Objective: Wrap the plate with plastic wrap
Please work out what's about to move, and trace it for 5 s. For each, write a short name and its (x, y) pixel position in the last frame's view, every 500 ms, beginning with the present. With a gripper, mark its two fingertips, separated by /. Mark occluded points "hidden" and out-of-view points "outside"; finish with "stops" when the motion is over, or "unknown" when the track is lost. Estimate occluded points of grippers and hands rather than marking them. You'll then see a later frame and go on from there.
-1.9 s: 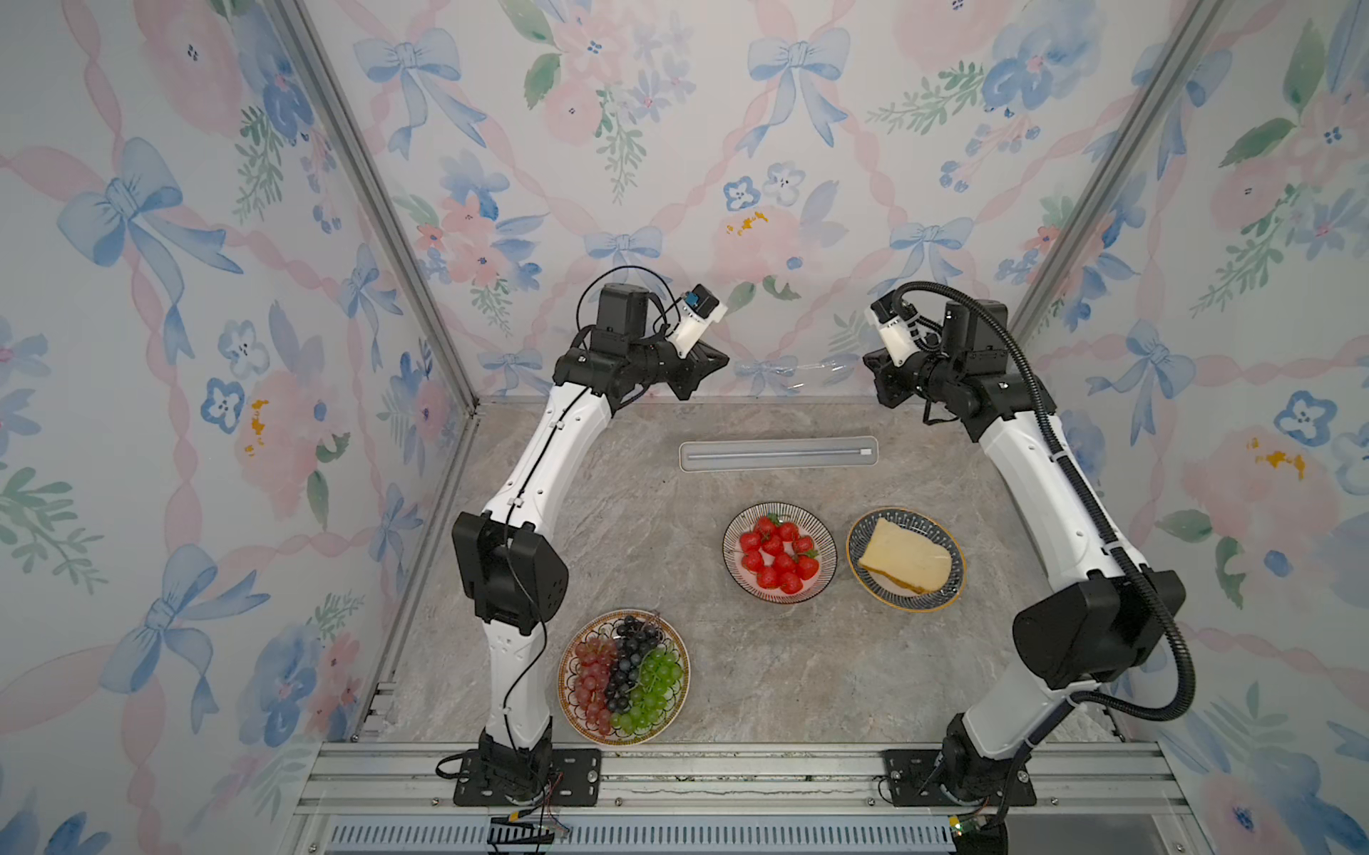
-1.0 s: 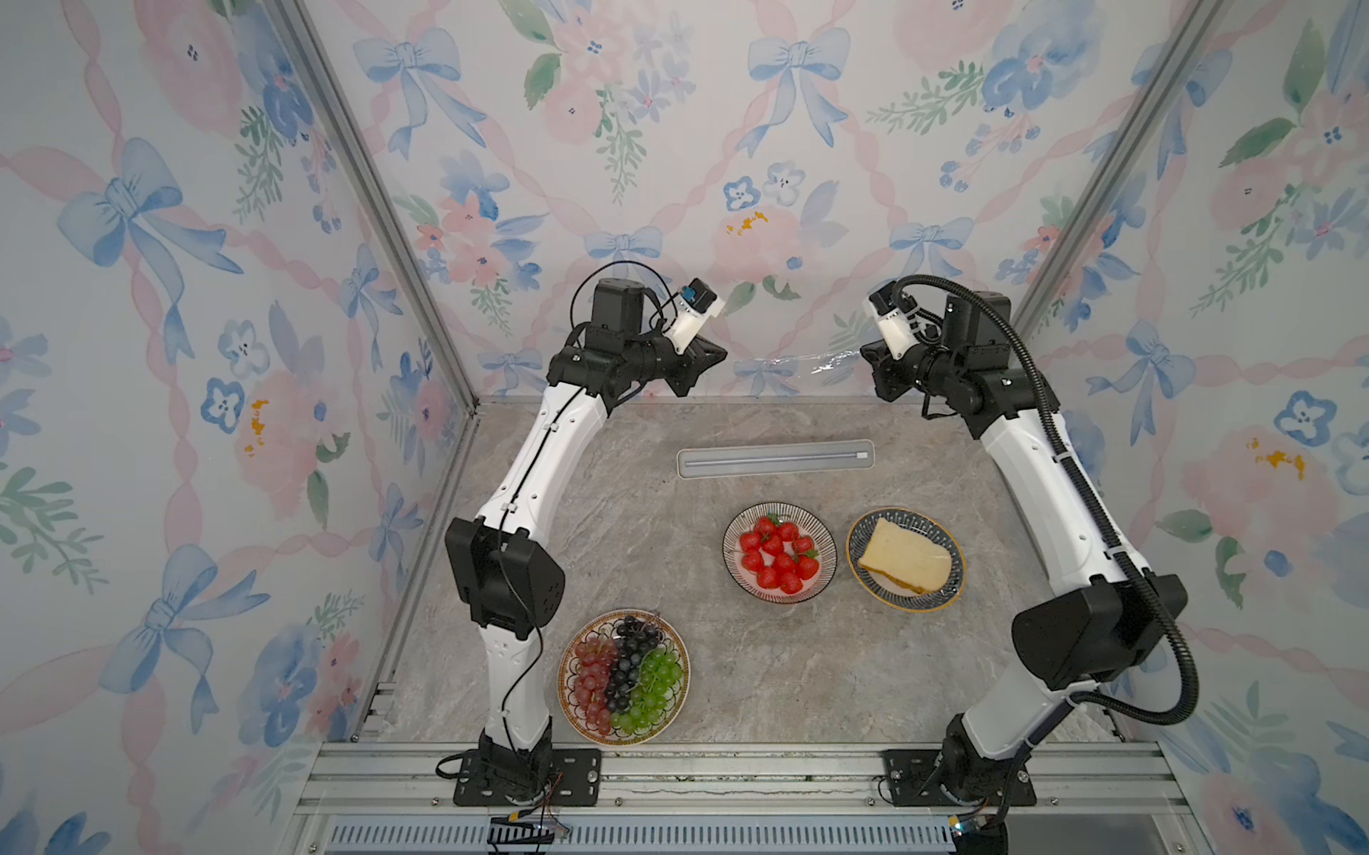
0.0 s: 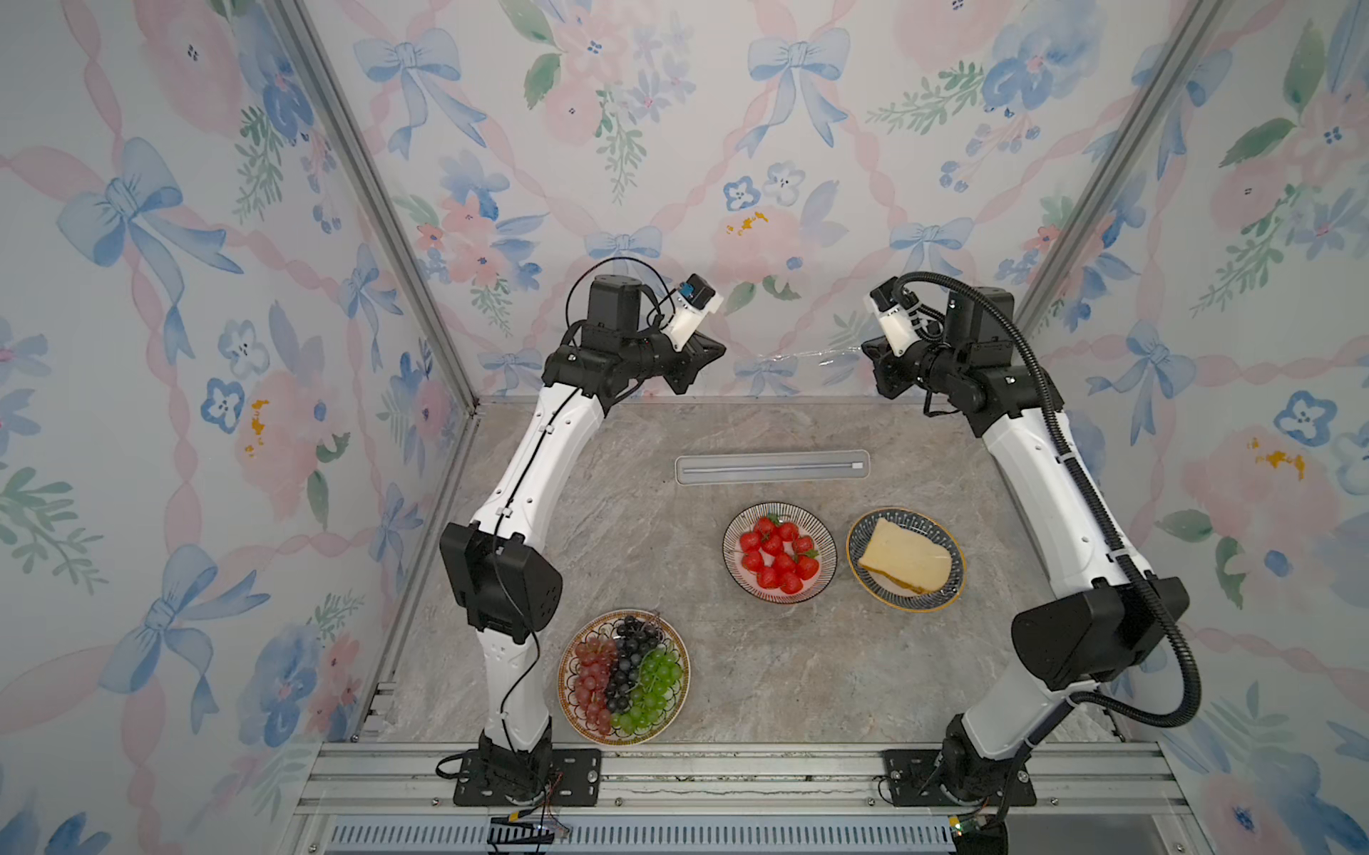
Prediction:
plastic wrap dispenser box: (774, 466) (766, 475) (766, 475) (770, 479) (776, 483) (791, 483) (798, 484) (792, 485) (786, 486) (781, 488) (776, 491)
clear plastic wrap sheet: (787, 398) (785, 400) (785, 398) (787, 395) (789, 395) (799, 402) (804, 405) (802, 403) (801, 401) (799, 411) (795, 440)
robot's left gripper: (723, 349)/(724, 350) (721, 345)/(722, 346) (721, 345)/(722, 346) (722, 337)/(723, 338) (723, 332)/(724, 333) (718, 323)/(731, 341) (735, 366)/(752, 402) (747, 391)/(748, 392) (736, 377)/(736, 378) (727, 371)/(727, 373) (723, 409)/(724, 410)
robot's right gripper: (863, 346)/(864, 345) (864, 346)/(865, 345) (865, 345)/(866, 345) (870, 335)/(871, 334) (874, 332)/(875, 331) (876, 330)/(877, 329) (879, 330)/(880, 329) (879, 336)/(880, 335) (887, 328)/(889, 327) (890, 325)/(891, 324) (884, 388)/(885, 387)

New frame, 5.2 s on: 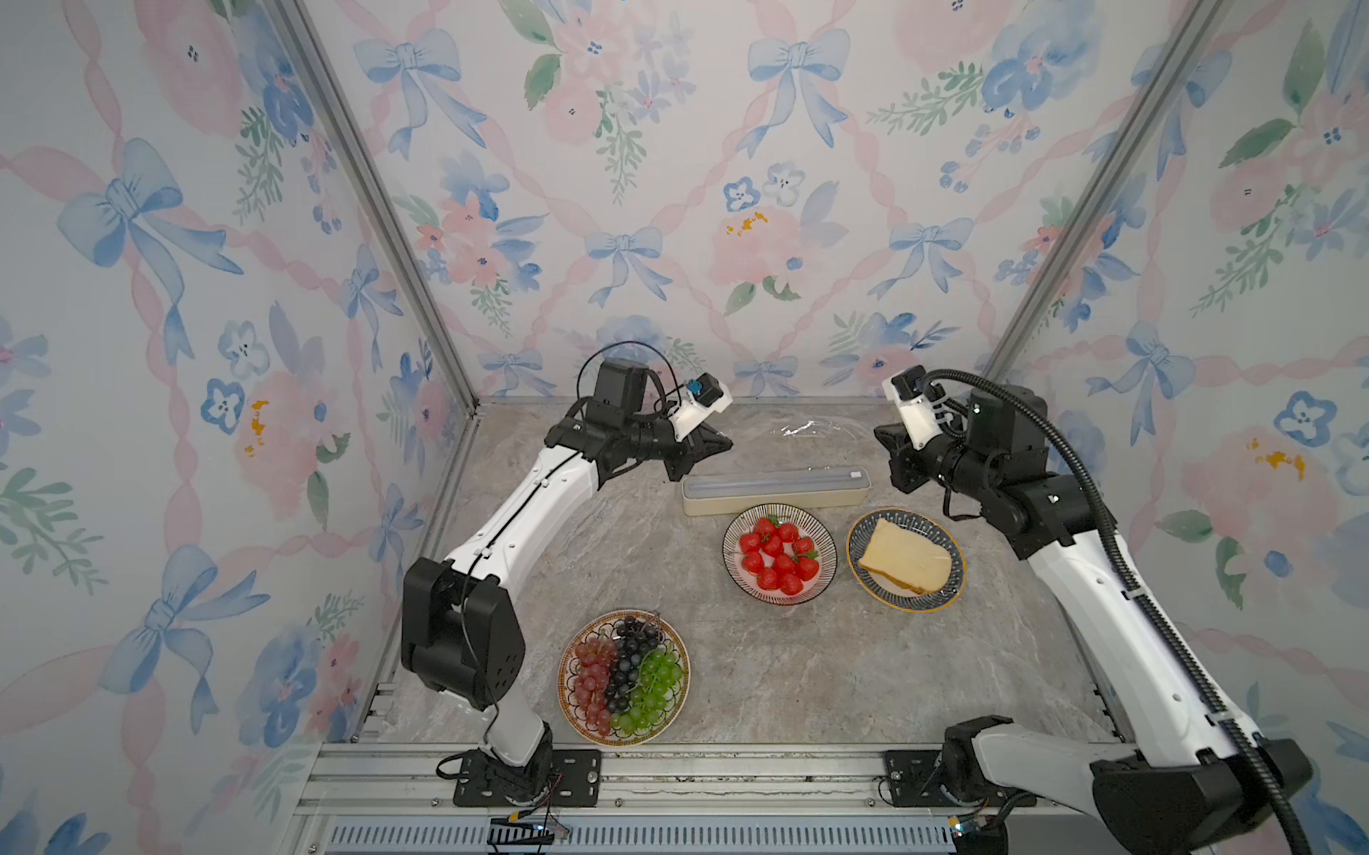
clear plastic wrap sheet: (794, 451) (787, 513) (779, 549) stops
robot's left gripper: (729, 443)/(729, 444) (719, 536)/(720, 537) (711, 591)/(712, 592) (712, 600)/(714, 602) (665, 551)/(697, 569) (674, 554)/(706, 565) (724, 603)/(757, 598) (747, 594)/(776, 587) (733, 586)/(761, 578) (712, 596)/(741, 587) (748, 588)/(776, 583)
robot's right gripper: (876, 431)/(877, 430) (863, 537)/(864, 536) (855, 616)/(856, 616) (856, 644)/(857, 644) (847, 631)/(851, 631) (855, 634)/(876, 638) (804, 589)/(849, 607) (787, 569)/(820, 598) (783, 569)/(814, 598) (805, 591)/(842, 619) (788, 569)/(820, 595)

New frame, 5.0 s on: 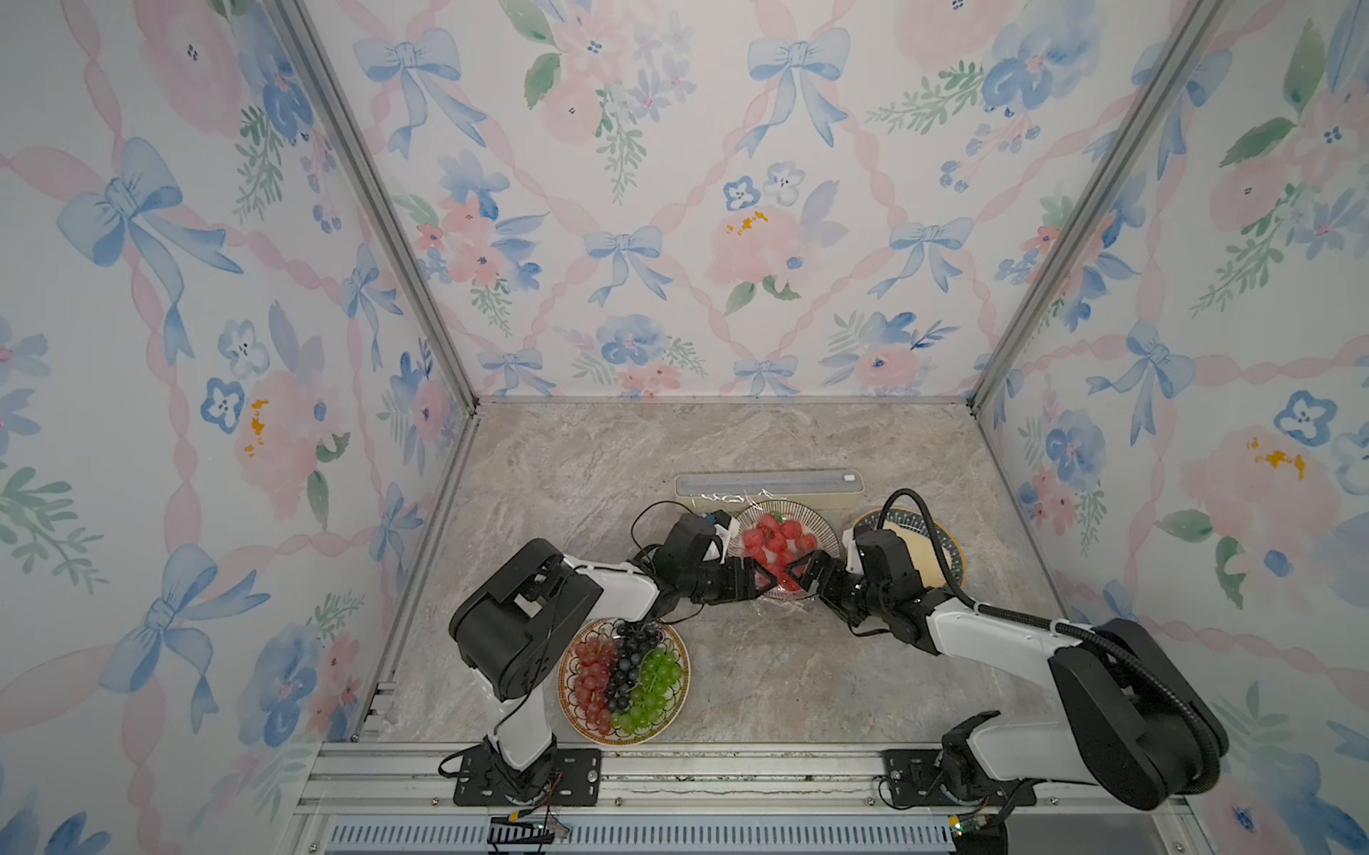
robot's left gripper: (748, 588)/(776, 583) (732, 579)/(762, 572) (725, 588)/(753, 581) (740, 607)/(758, 602) (747, 609)/(755, 606) (763, 592)/(766, 591) (746, 591)/(756, 588) (724, 586)/(741, 580) (741, 591)/(761, 584) (762, 583)/(782, 577) (724, 586)/(748, 577)
robot's right gripper: (788, 569)/(820, 595) (790, 561)/(821, 589) (802, 577)/(835, 606) (784, 563)/(809, 597) (777, 552)/(799, 587) (793, 563)/(816, 599) (775, 561)/(798, 597) (770, 552)/(792, 587) (810, 564)/(835, 602) (816, 558)/(843, 594) (810, 542)/(840, 576)

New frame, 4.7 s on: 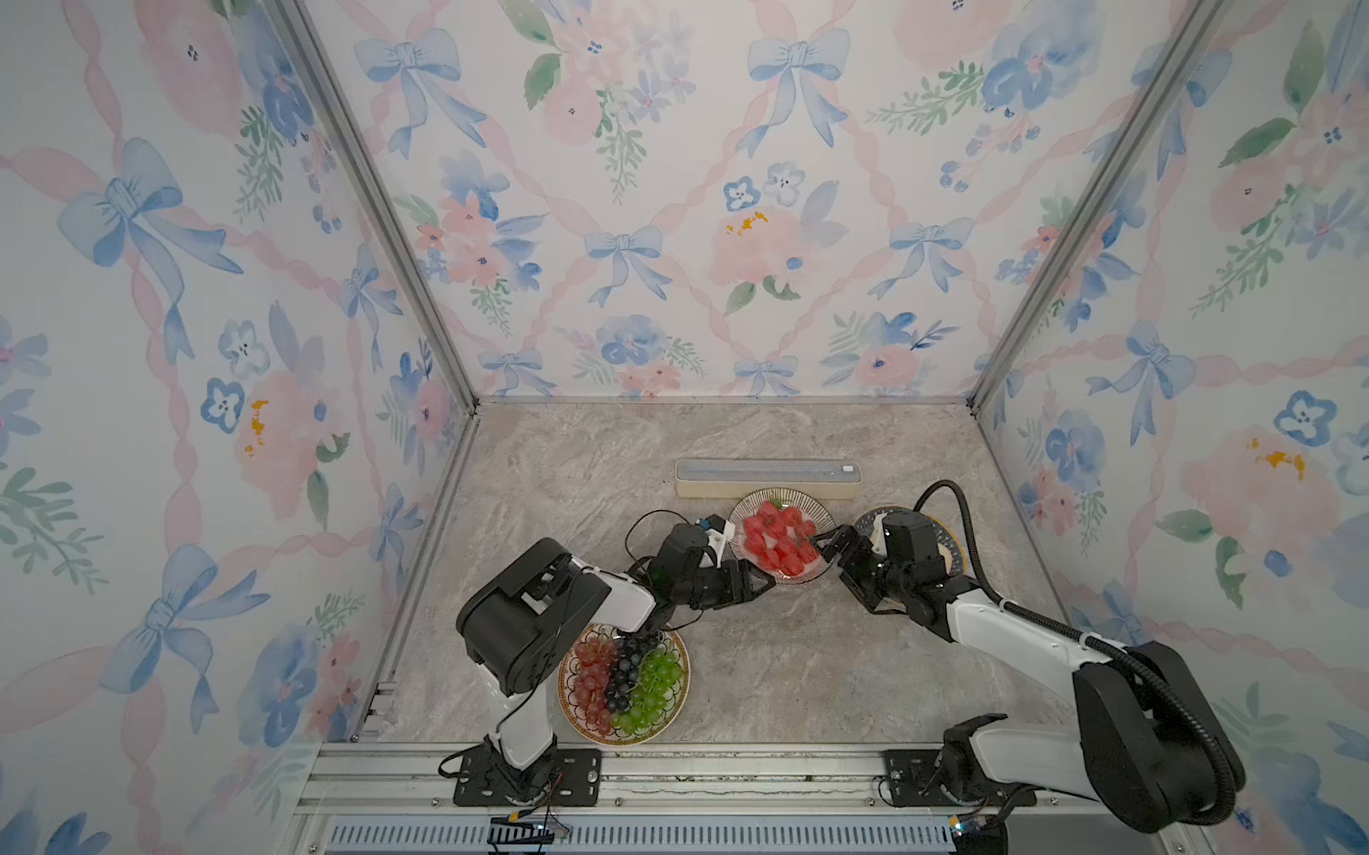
robot's left gripper: (752, 590)/(774, 583) (719, 548)/(746, 539) (739, 550)/(766, 543) (731, 567)/(760, 561) (709, 547)/(744, 547) (786, 449)/(825, 467) (819, 449)/(857, 476) (822, 453)/(858, 479) (823, 455)/(856, 483) (819, 455)/(853, 482) (800, 454)/(834, 481)
robot's right gripper: (812, 542)/(841, 576) (808, 534)/(838, 566) (790, 526)/(821, 553) (775, 543)/(810, 567) (827, 534)/(865, 559) (875, 476)/(903, 488) (859, 484)/(884, 495) stops

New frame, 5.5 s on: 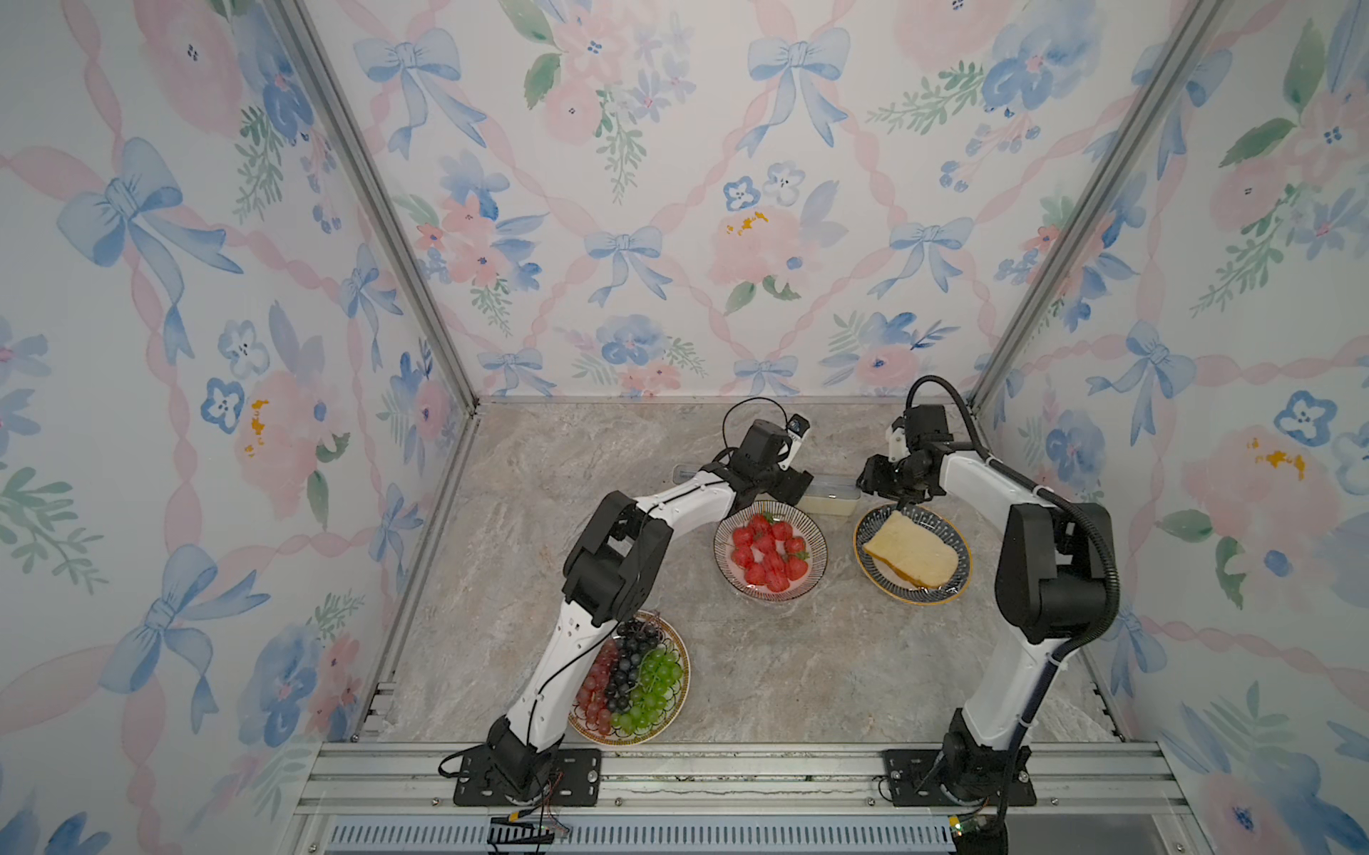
robot's left gripper: (773, 454)/(808, 478) (739, 449)/(775, 471) (701, 445)/(739, 464) (657, 439)/(697, 452) (631, 430)/(675, 439) (663, 475)/(703, 475) (688, 467)/(721, 462) (682, 464)/(718, 467) (712, 500)/(745, 508) (721, 522)/(750, 527) (726, 546)/(752, 546)
robot's right gripper: (861, 485)/(885, 492) (862, 485)/(887, 492) (862, 485)/(887, 492) (862, 485)/(887, 492) (864, 472)/(899, 481) (812, 496)/(850, 510) (814, 473)/(846, 493) (805, 470)/(839, 477) (769, 501)/(801, 503) (776, 519)/(808, 522) (775, 539)/(805, 547)

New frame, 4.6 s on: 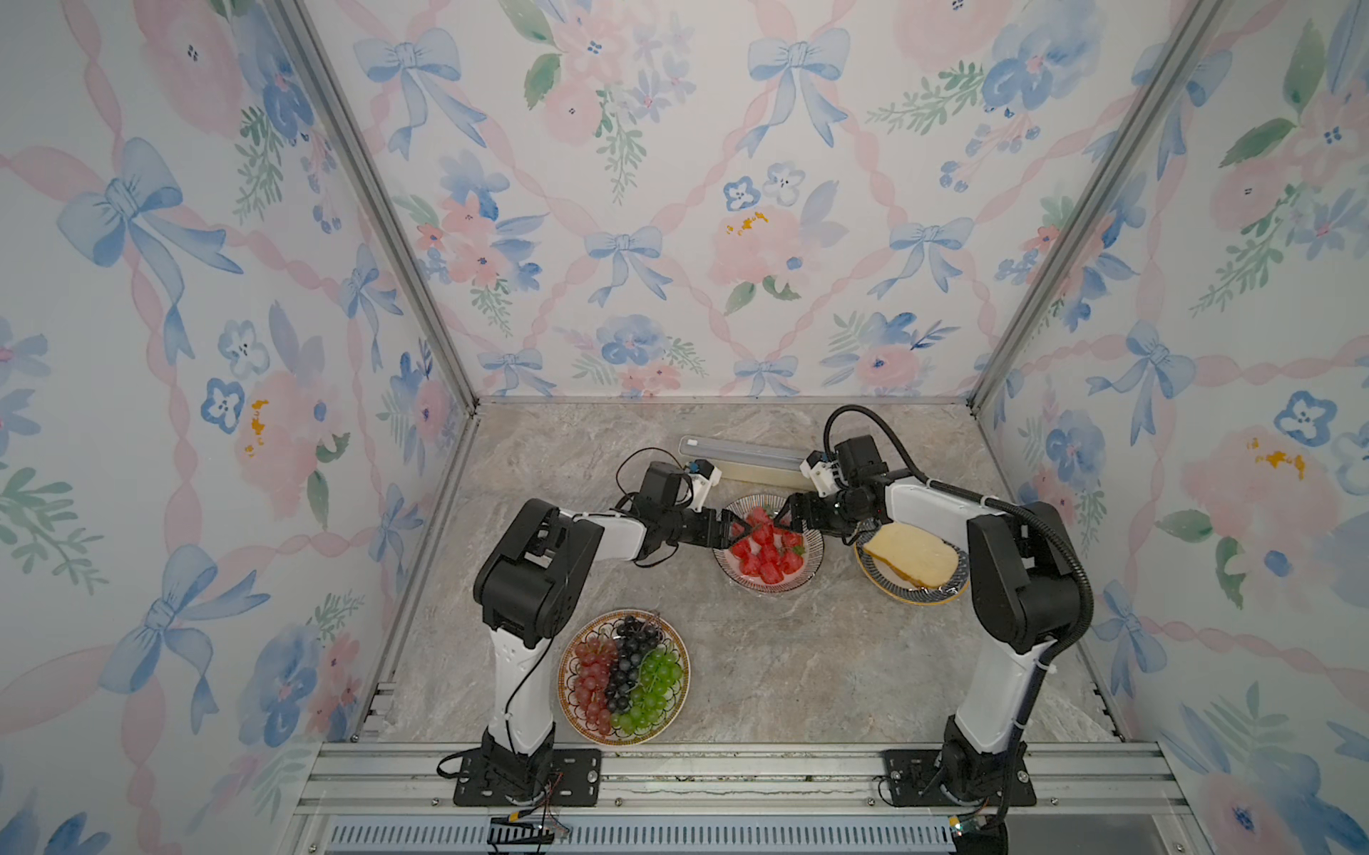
robot's left gripper: (721, 527)/(750, 531) (725, 546)/(752, 545) (689, 510)/(722, 507) (677, 537)/(710, 531) (681, 563)/(714, 555) (696, 585)/(729, 577) (721, 584)/(755, 577) (714, 584)/(749, 578) (715, 587)/(749, 580) (730, 590)/(766, 586) (694, 561)/(730, 555)
robot's right gripper: (776, 523)/(808, 527) (772, 543)/(803, 551) (793, 539)/(831, 542) (749, 509)/(781, 506) (750, 517)/(782, 513) (758, 541)/(791, 543) (783, 544)/(823, 554) (769, 553)/(809, 568) (785, 564)/(827, 581) (770, 558)/(810, 577) (788, 569)/(830, 589)

